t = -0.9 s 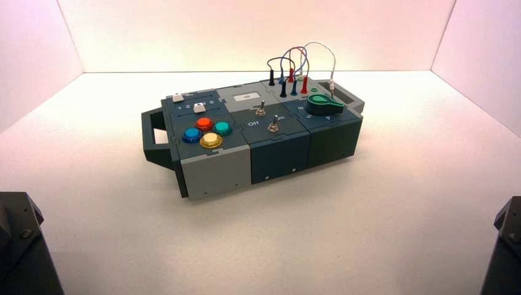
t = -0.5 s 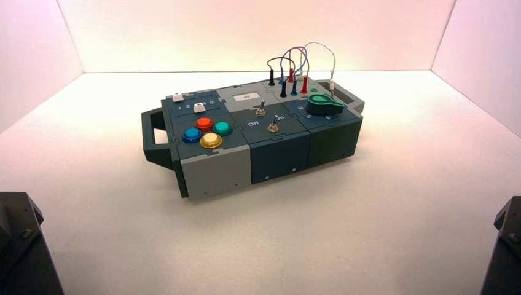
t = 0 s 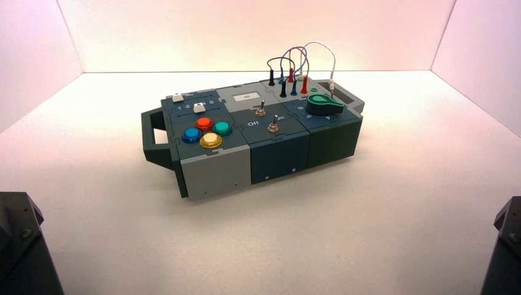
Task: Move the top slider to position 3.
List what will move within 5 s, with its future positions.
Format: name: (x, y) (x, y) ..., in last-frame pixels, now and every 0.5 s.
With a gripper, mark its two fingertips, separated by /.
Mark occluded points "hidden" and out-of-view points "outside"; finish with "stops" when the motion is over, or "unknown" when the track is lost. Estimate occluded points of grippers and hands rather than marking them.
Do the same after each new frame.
white slider knob: (177, 97) (177, 97) (177, 97) (177, 97) (180, 97) (182, 96) (184, 96) (190, 95) (193, 95) stops
robot's left gripper: outside (136, 4)/(137, 4) (152, 51)/(152, 51) (162, 73)/(162, 73) (168, 91)/(168, 91) (169, 96)/(170, 96) (176, 95)/(176, 95) (181, 96)/(182, 96) (185, 94)/(186, 94) (185, 94)/(186, 94) (186, 64)/(187, 64)

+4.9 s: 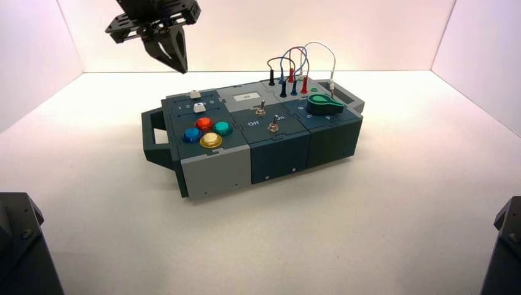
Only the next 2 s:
robot's left gripper: (184, 67)/(184, 67) (201, 77)/(201, 77) (202, 86)/(202, 86) (207, 72)/(207, 72) outside

